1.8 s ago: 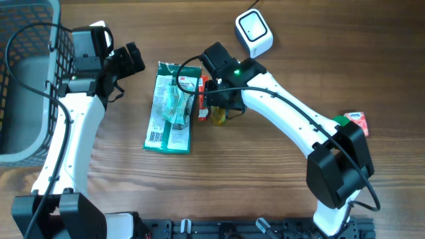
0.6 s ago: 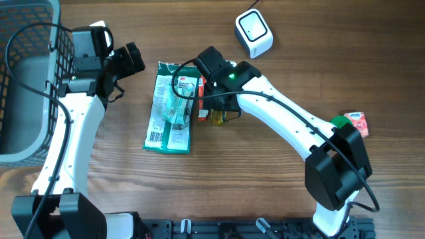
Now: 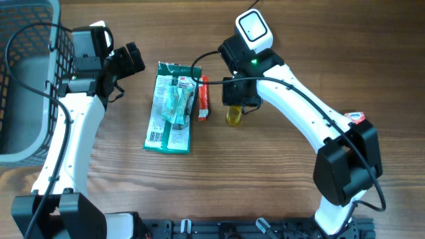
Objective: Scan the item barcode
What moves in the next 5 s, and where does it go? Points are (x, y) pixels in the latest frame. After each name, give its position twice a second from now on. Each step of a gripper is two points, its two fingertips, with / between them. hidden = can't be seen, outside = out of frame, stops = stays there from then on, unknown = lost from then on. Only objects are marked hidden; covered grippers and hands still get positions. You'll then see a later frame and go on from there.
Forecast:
robot's right gripper: (228, 100)/(242, 100) (229, 102)/(242, 101) (228, 102)/(241, 101) (228, 103)/(241, 102) (224, 104)/(245, 101) (213, 107)/(244, 103) (211, 105)/(243, 100) (218, 103)/(247, 105) (225, 103)/(246, 106) stops

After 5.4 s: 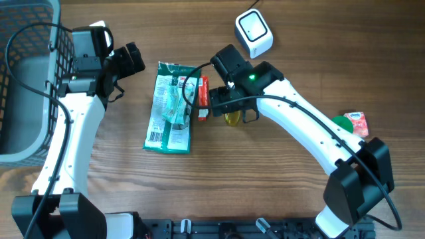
yellow liquid bottle: (232, 112) (232, 112) (232, 112) (232, 112) (232, 112) (232, 112) (233, 112) (237, 106) (243, 100) (243, 104) (244, 107)
robot's right gripper: (218, 104)/(249, 98) (219, 102)/(243, 98) (222, 105)/(241, 102) (223, 105)/(243, 103) (224, 104)/(242, 102) (224, 104)/(242, 102) (226, 106)/(243, 104) (231, 105)/(242, 104) (253, 107)/(258, 107) (246, 123)/(247, 122) (246, 105)/(251, 106)

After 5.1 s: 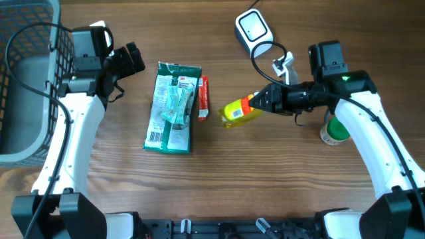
yellow liquid bottle: (244, 108) (247, 66) (249, 24) (255, 11) (259, 11) (297, 28) (359, 60) (376, 87) (374, 90) (373, 92) (373, 93)
robot's right gripper: (251, 103)/(258, 105) (297, 49)/(311, 51) (257, 12)/(271, 9) (244, 17)/(249, 11) (245, 17)/(251, 11) (284, 5)/outside (356, 51)/(370, 55) (375, 80)/(387, 86) (362, 79)/(393, 96) (322, 43)/(349, 50) (199, 92)/(200, 92)

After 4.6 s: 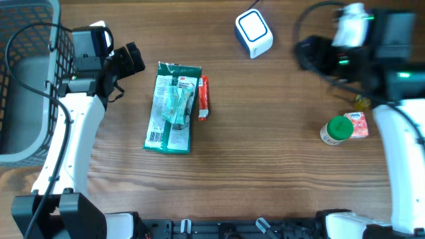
red stick sachet: (203, 98) (203, 98) (203, 98) (203, 98) (205, 99) (214, 104) (230, 113) stops
robot's left gripper: (106, 66)/(138, 54) (106, 66)/(138, 54) (106, 66)/(138, 54) (106, 66)/(138, 54) (106, 66)/(138, 54) (106, 66)/(138, 54) (106, 66)/(138, 54) (106, 65)/(138, 53) (175, 75)/(180, 73) (222, 98)/(222, 98) (229, 109)/(229, 109)
robot's right gripper: (290, 50)/(314, 55) (196, 98)/(196, 98) (195, 99)/(195, 99) (190, 92)/(191, 92) (197, 101)/(197, 101) (218, 113)/(218, 113) (237, 118)/(245, 116) (247, 103)/(272, 105) (249, 108)/(274, 112) (251, 109)/(274, 113) (248, 114)/(270, 119)

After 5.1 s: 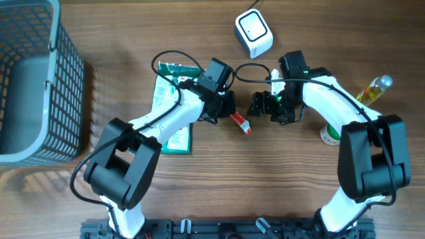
robot's left gripper: (231, 111)/(231, 111) (232, 111)/(232, 111) (229, 103)/(229, 103) (222, 101)/(222, 101) (221, 105)/(221, 105) (221, 105)/(221, 105) (221, 105)/(221, 105) (221, 100)/(221, 100) (225, 101)/(225, 101) (227, 103)/(227, 103) (228, 103)/(228, 103)
robot's right gripper: (248, 114)/(270, 118) (249, 113)/(271, 118) (243, 108)/(261, 112) (249, 108)/(265, 114) (249, 117)/(262, 121) (240, 122)/(247, 125) (236, 123)/(245, 127) stops

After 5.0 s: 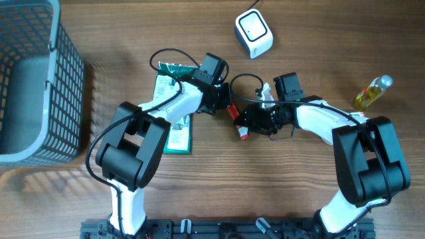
robot's left gripper: (228, 103)/(228, 103) (228, 103)/(228, 103) (228, 103)/(228, 103) (228, 103)/(228, 103) (228, 103)/(228, 103) (164, 54)/(164, 54) (96, 69)/(126, 52) stops
robot's right gripper: (235, 123)/(245, 127) (232, 125)/(242, 129) (232, 125)/(240, 129) (236, 132)/(240, 134) stops

